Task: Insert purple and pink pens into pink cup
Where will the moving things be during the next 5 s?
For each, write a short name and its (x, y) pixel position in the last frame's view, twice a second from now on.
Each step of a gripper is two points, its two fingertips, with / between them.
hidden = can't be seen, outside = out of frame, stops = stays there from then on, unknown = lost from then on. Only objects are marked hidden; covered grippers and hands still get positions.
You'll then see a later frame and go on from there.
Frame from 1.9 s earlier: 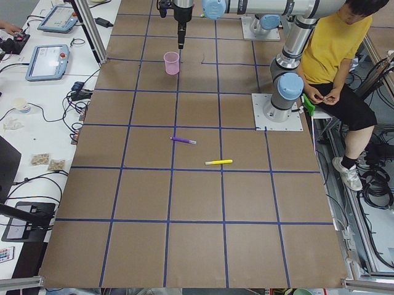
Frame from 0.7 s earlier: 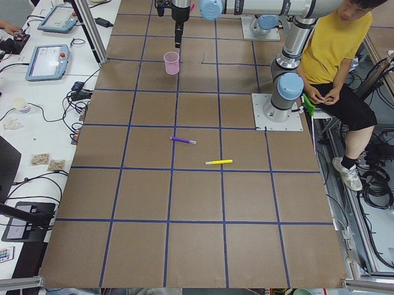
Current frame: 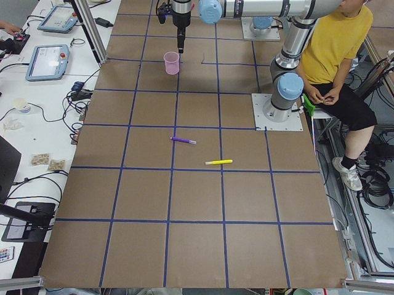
pink pen: (191, 8) hidden hidden hidden (191, 8) (191, 8) (191, 8) (190, 8) (187, 6) (184, 5) (181, 4)
left gripper: (181, 53)/(181, 50) (180, 65)/(179, 61) (179, 74)/(177, 71) (178, 82)/(175, 78) (177, 89)/(173, 86) (176, 103)/(171, 100) (175, 122)/(169, 119) (174, 139)/(167, 136) (173, 140)/(167, 137) stops

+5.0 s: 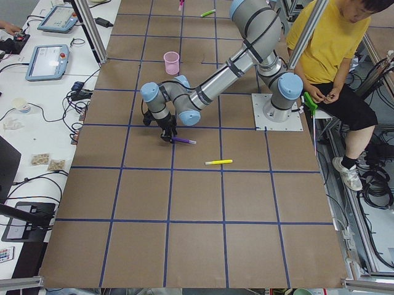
purple pen: (183, 140) (183, 140) (181, 135) (179, 124) (176, 112) (173, 103) (170, 95) (168, 85) (167, 73) (166, 60) (167, 57)
pink pen: (181, 3) (178, 17) (175, 29) (174, 38) (173, 47) (172, 52) (172, 57) stops
left gripper: (172, 143)/(167, 140) (171, 140)/(168, 137) (170, 134)/(167, 132) (167, 122)/(164, 120) (165, 110)/(162, 108) (162, 101)/(159, 100) (158, 93)/(156, 91) (156, 82)/(154, 80) (156, 69)/(154, 66) (156, 55)/(154, 52) (158, 51)/(156, 48)
right gripper: outside outside (175, 22)/(177, 22) (173, 31)/(176, 31) (171, 40)/(174, 40) (168, 39)/(173, 39) (165, 37)/(172, 37) (164, 36)/(172, 36) outside outside outside

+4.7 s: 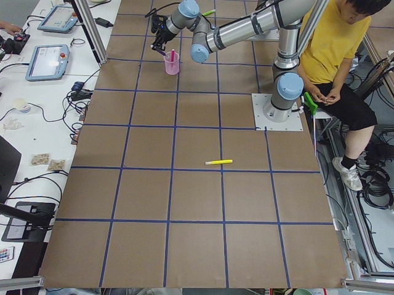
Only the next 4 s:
purple pen: (166, 56) (167, 58) (169, 60) (171, 62) stops
left gripper: (156, 50)/(154, 47) (159, 52)/(157, 49) (162, 53)/(160, 51) (165, 55)/(161, 52) (167, 56)/(160, 52) (165, 60)/(160, 57) (164, 64)/(161, 61) (168, 64)/(167, 62) (179, 61)/(179, 58)

